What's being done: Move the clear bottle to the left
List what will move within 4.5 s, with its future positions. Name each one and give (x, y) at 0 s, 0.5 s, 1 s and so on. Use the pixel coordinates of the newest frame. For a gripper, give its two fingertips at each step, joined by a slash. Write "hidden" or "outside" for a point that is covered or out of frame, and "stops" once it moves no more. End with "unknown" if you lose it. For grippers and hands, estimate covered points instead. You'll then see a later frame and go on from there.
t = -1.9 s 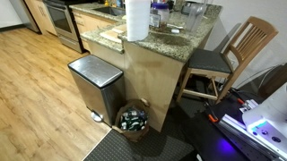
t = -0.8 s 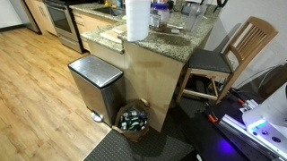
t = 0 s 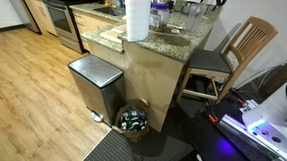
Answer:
clear plastic bottle: (195, 18) (195, 18) (196, 19) (199, 20) (200, 17) (191, 19) (180, 28) stops
black robot gripper: (200, 4)/(212, 11) (198, 6)/(209, 15) (199, 12)/(206, 18) (204, 15)/(208, 19) (207, 11)/(211, 13) (199, 12)/(203, 14) (189, 20)/(193, 22) (188, 19)/(193, 22) (186, 16)/(196, 19) (184, 12)/(199, 16)

